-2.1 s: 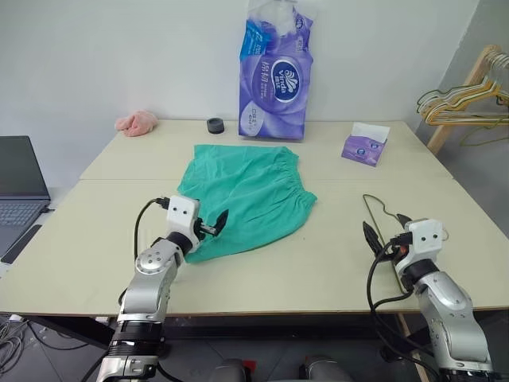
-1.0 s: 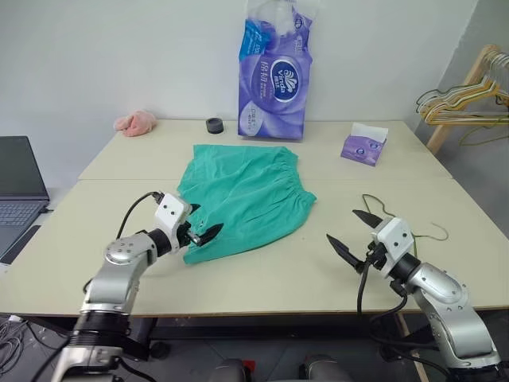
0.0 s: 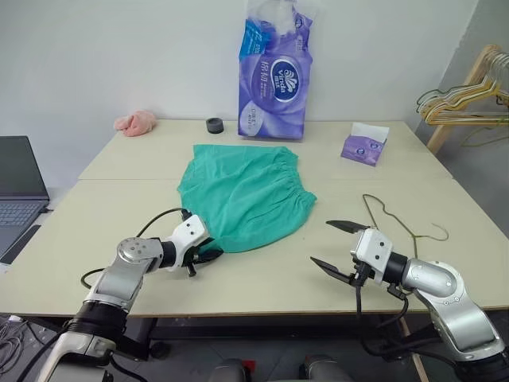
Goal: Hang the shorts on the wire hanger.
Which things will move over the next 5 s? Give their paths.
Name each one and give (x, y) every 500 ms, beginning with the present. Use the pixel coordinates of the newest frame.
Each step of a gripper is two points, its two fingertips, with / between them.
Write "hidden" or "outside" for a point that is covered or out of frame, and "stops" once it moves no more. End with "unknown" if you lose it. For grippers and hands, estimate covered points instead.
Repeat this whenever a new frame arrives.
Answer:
green shorts: (242, 199) (239, 206) (236, 200) (236, 203) (232, 206) (251, 229) (262, 247) (267, 258) (269, 264) (271, 259) (267, 260)
olive green wire hanger: (398, 237) (394, 235) (391, 233) (393, 234) (391, 233) (388, 232) (387, 230) (389, 229) (390, 229) (391, 230) (386, 228)
left gripper: (219, 241)/(224, 251) (238, 255)/(238, 258) (230, 233)/(230, 235) (225, 242)/(225, 244) (217, 257)/(217, 259) (224, 309)/(224, 312) (213, 338)/(211, 341) (213, 339)/(208, 354) (230, 309)/(220, 353) (236, 181)/(254, 208) (265, 190)/(276, 226)
right gripper: (325, 222)/(310, 257) (318, 205)/(308, 239) (302, 210)/(299, 243) (288, 201)/(291, 222) (296, 197)/(297, 201) (329, 238)/(331, 241) (339, 272)/(340, 275) (340, 283)/(345, 299) (331, 267)/(347, 317) (367, 204)/(344, 227) (404, 225)/(377, 242)

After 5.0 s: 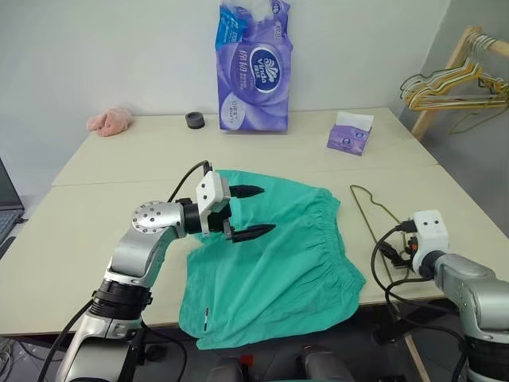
olive green wire hanger: (386, 228) (382, 227) (390, 218) (402, 207) (363, 162) (321, 181) (296, 182) (290, 186) (286, 191) (293, 201) (298, 210)
left gripper: (265, 190)/(276, 226) (270, 198)/(279, 234) (266, 190)/(278, 222) (259, 180)/(275, 207) (234, 149)/(253, 165) (250, 178)/(260, 202) (256, 205)/(261, 232) (254, 216)/(257, 231) (253, 227)/(253, 230) stops
right gripper: (404, 225)/(377, 242) (410, 234)/(387, 240) (404, 228)/(397, 231) (411, 217)/(409, 220) (388, 154)/(387, 158) (343, 166)/(342, 169) (317, 166)/(317, 169) (312, 168)/(310, 177) (311, 173)/(308, 192) (329, 191)/(323, 219) (341, 209)/(335, 241)

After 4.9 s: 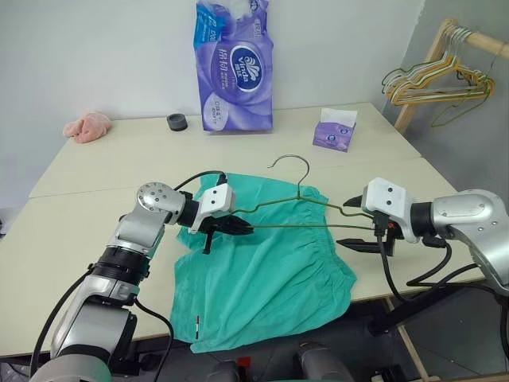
olive green wire hanger: (298, 208) (295, 214) (294, 215) (300, 203) (365, 218) (388, 243) (402, 256) (387, 263) (367, 240) (365, 258) (348, 233)
left gripper: (254, 228)/(254, 232) (251, 231)/(251, 234) (251, 226)/(251, 233) (257, 195)/(262, 217) (235, 188)/(242, 206) (243, 205)/(247, 225) (249, 205)/(253, 225) (251, 203)/(254, 223) (248, 199)/(254, 219) (243, 190)/(250, 208) (242, 174)/(251, 191)
right gripper: (343, 205)/(336, 241) (336, 226)/(333, 242) (333, 239)/(332, 242) (336, 235)/(335, 238) (384, 265)/(384, 268) (399, 304)/(399, 307) (407, 320)/(407, 323) (396, 330)/(396, 333) (379, 300)/(379, 303) (376, 322)/(376, 325) (350, 287)/(350, 290)

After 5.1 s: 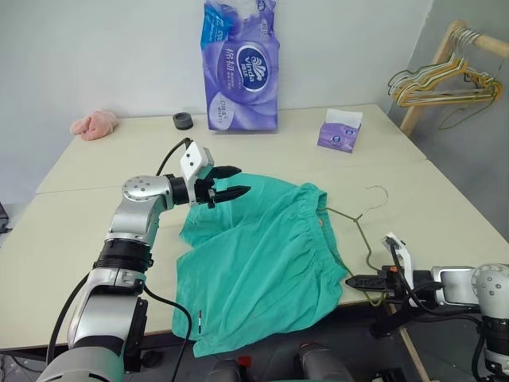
green shorts: (256, 261) (255, 262) (251, 262) (252, 258) (255, 250) (245, 259) stops
olive green wire hanger: (344, 228) (337, 220) (341, 228) (334, 203) (325, 168) (294, 184) (278, 196) (273, 198) (270, 199) (271, 196) (270, 193)
left gripper: (242, 170)/(251, 188) (241, 170)/(251, 187) (238, 168)/(247, 185) (239, 163)/(250, 180) (238, 153)/(252, 172) (255, 149)/(258, 181) (258, 173)/(255, 205) (254, 192)/(253, 208) (251, 206)/(251, 210) (251, 204)/(252, 207) (250, 202)/(251, 205)
right gripper: (345, 280)/(345, 283) (337, 268)/(337, 272) (348, 281)/(348, 284) (336, 250)/(336, 254) (331, 220)/(331, 223) (324, 231)/(324, 234) (317, 233)/(317, 236) (319, 226)/(319, 234) (323, 221)/(320, 234) (329, 237)/(315, 252) (326, 242)/(313, 254)

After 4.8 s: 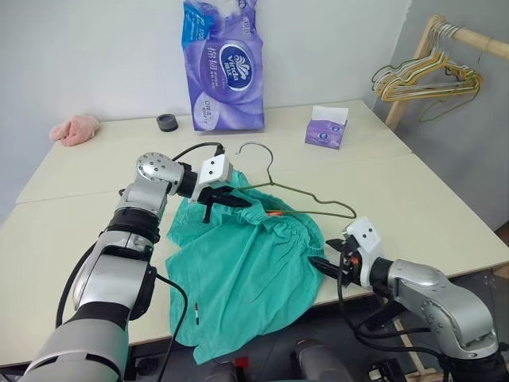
green shorts: (243, 261) (245, 261) (256, 261) (263, 257) (273, 255) (281, 255) (283, 256) stops
olive green wire hanger: (271, 193) (269, 192) (266, 195) (264, 200) (267, 204) (275, 207) (279, 208) (282, 210) (284, 209) (286, 209) (294, 207)
left gripper: (251, 202)/(252, 205) (249, 202)/(250, 205) (246, 204)/(247, 207) (244, 206)/(245, 209) (247, 209)/(248, 212) (255, 211)/(256, 214) (259, 213)/(260, 216) (259, 211)/(260, 217) (253, 200)/(255, 215) (247, 190)/(251, 213) (241, 182)/(247, 208)
right gripper: (325, 242)/(308, 258) (326, 242)/(320, 249) (336, 234)/(335, 237) (338, 225)/(337, 228) (327, 218)/(326, 222) (329, 212)/(325, 226) (344, 211)/(339, 232) (343, 216)/(338, 233) (339, 222)/(336, 233) (335, 228)/(334, 232) (341, 230)/(341, 233)

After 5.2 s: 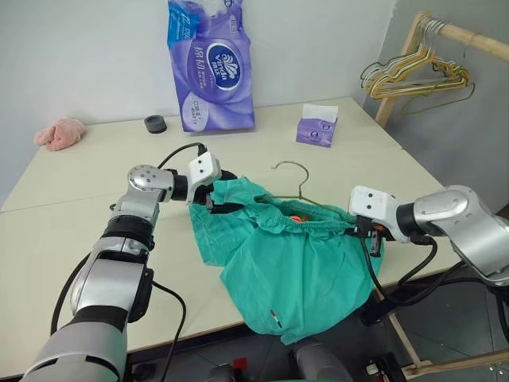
green shorts: (287, 256) (287, 255) (286, 253) (293, 249) (328, 239) (402, 228) (460, 219) (487, 208) (490, 207) (493, 204) (495, 201)
olive green wire hanger: (297, 207) (297, 200) (298, 195) (313, 189) (371, 179) (436, 172) hidden hidden hidden hidden hidden
left gripper: (239, 179)/(245, 206) (236, 173)/(245, 201) (230, 164)/(242, 190) (224, 156)/(236, 183) (262, 159)/(272, 191) (356, 166)/(365, 207) (417, 150)/(427, 200) (442, 135)/(454, 188) (443, 141)/(455, 194) (445, 150)/(456, 204) (472, 150)/(483, 208)
right gripper: (345, 230)/(344, 233) (345, 229)/(345, 232) (346, 226)/(345, 229) (356, 225)/(355, 228) (392, 228)/(392, 232) (433, 233)/(433, 236) outside outside outside outside outside

